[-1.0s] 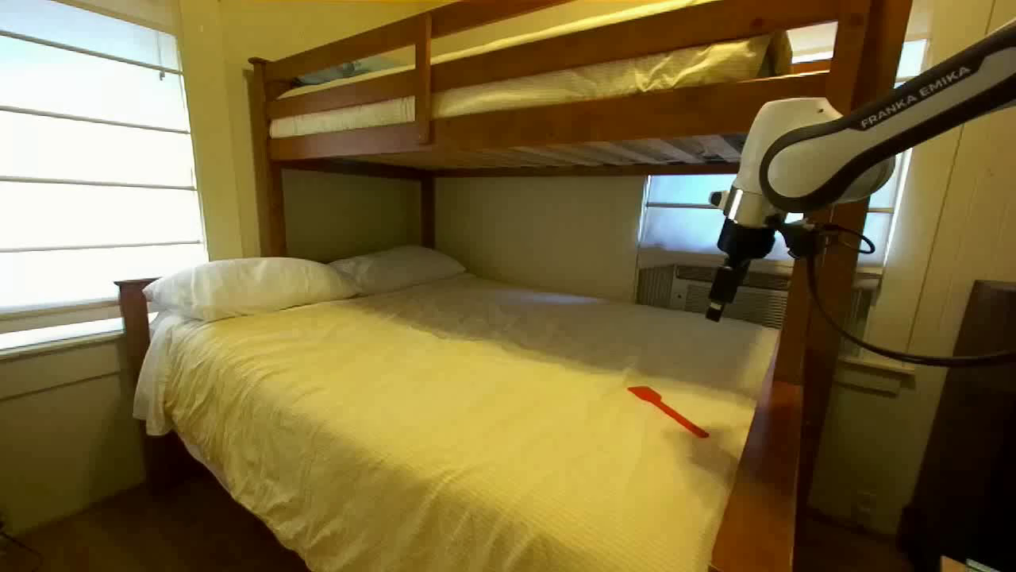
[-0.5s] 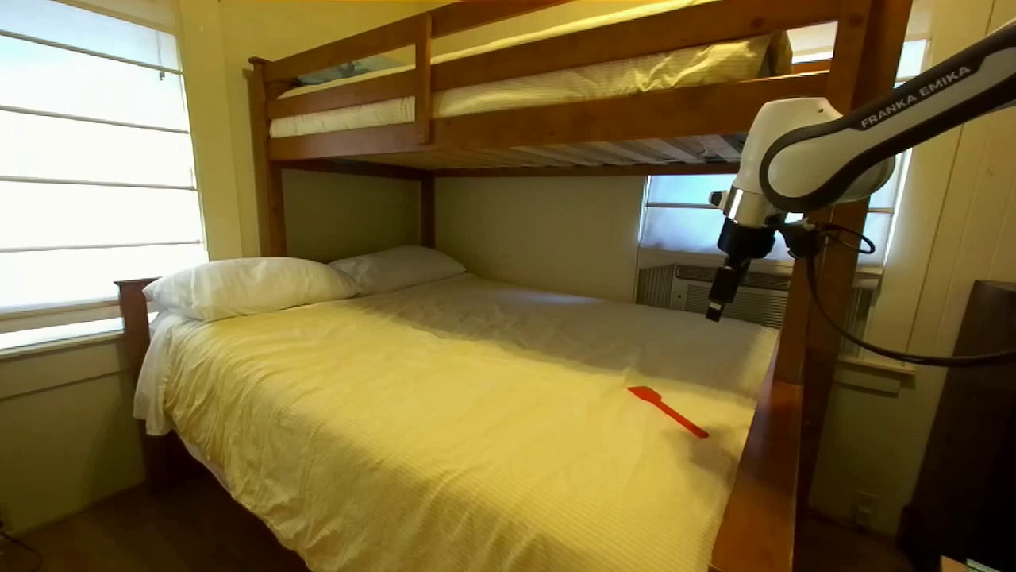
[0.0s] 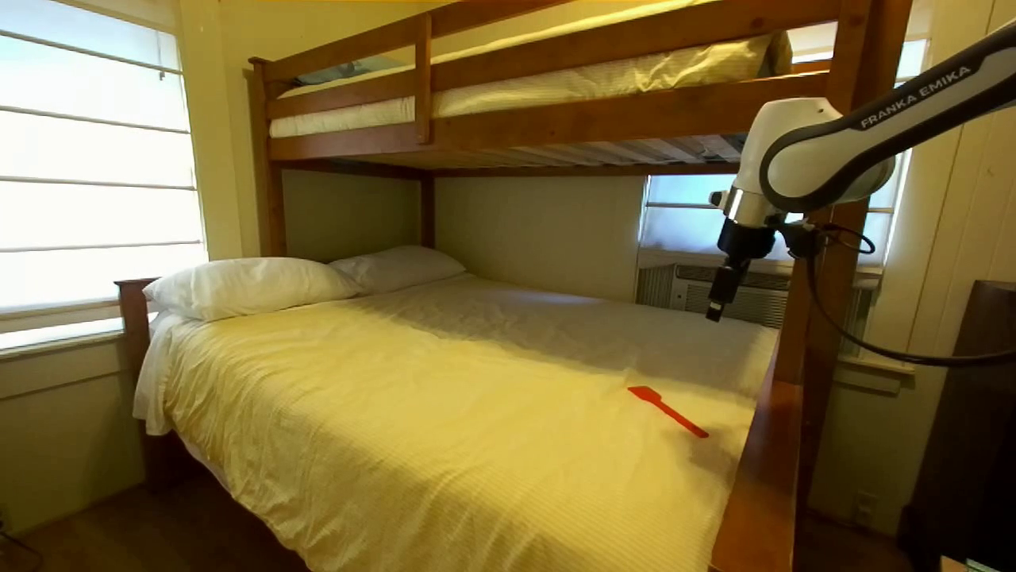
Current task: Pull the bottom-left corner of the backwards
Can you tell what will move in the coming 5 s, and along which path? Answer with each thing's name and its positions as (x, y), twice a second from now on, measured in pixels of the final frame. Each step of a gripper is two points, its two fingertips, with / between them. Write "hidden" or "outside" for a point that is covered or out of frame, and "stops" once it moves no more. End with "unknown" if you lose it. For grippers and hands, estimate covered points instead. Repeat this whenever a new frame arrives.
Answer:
gripper: (726, 301)/(713, 319) (722, 333)/(704, 352) (717, 391)/(693, 409) (714, 399)/(690, 417) (679, 412)/(655, 430) (662, 434)/(637, 451) (640, 453)/(621, 475) (631, 465)/(622, 479) (629, 466)/(628, 468) (626, 448)/(626, 448) (614, 416)/(614, 416)

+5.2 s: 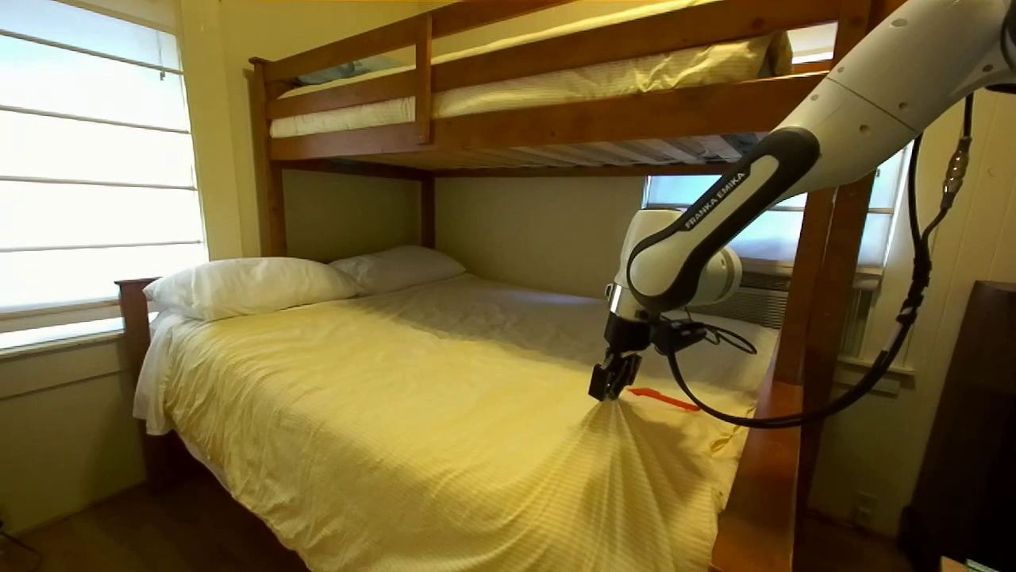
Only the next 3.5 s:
gripper: (609, 405)/(609, 405) (600, 384)/(600, 384) (589, 357)/(589, 357) (580, 331)/(580, 331) (590, 339)/(585, 340) (633, 343)/(615, 349) (664, 343)/(641, 351) (671, 345)/(648, 353)

